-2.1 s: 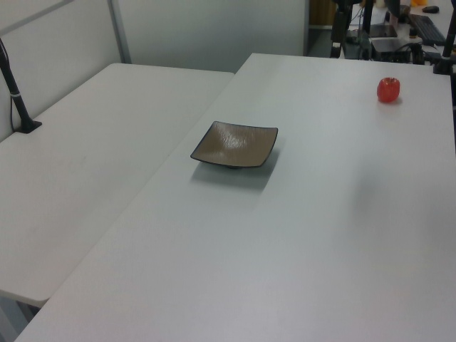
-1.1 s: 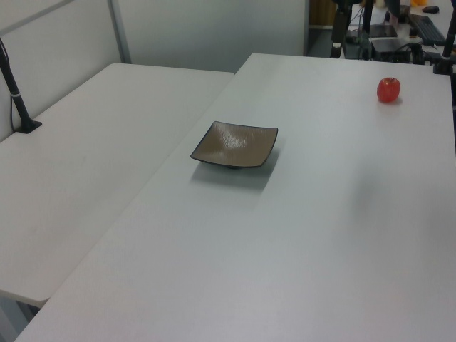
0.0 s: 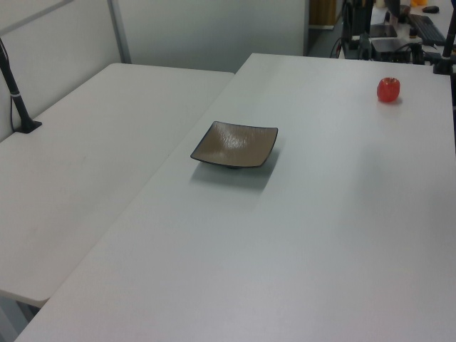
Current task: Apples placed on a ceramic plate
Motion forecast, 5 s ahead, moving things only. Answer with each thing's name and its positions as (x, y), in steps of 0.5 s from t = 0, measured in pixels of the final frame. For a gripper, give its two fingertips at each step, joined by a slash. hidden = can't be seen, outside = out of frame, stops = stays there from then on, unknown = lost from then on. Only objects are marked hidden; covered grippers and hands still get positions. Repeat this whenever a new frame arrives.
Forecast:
red apple: (388, 90) (388, 90) (388, 90) (388, 90) (388, 90) (388, 90) (389, 90) (389, 90) (388, 72) (385, 48) (375, 44)
gripper: (346, 37)/(352, 49) (361, 17)/(367, 29) (372, 16)/(377, 29) (373, 40)/(375, 53) (382, 63)/(385, 76) (385, 79)/(390, 94) (387, 83)/(393, 97) (388, 84)/(393, 96) (389, 71)/(394, 83) (384, 40)/(390, 49) (375, 34)/(380, 44)

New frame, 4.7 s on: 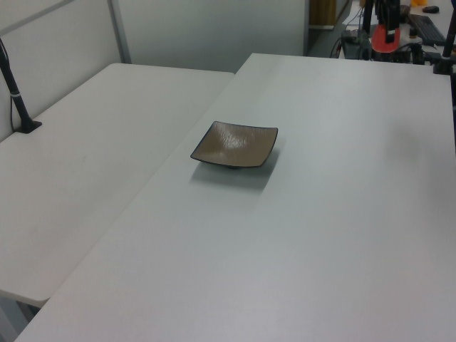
red apple: (385, 38) (367, 49) (320, 68) (275, 96) (253, 123) (242, 136) (239, 142) stops
gripper: (383, 33)/(389, 42) (368, 43)/(370, 52) (328, 57)/(319, 66) (280, 92)/(266, 100) (261, 120)/(244, 129) (250, 133)/(232, 140) (247, 139)/(230, 147) (247, 139)/(229, 148) (250, 138)/(229, 150) (248, 119)/(226, 130) (292, 57)/(267, 66)

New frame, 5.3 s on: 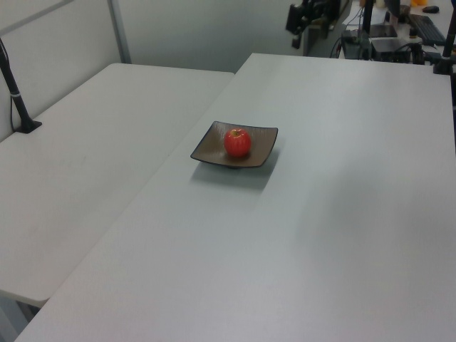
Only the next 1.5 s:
gripper: (324, 37)/(298, 46) (356, 34)/(335, 45) (356, 43)/(347, 55) (340, 49)/(333, 60)

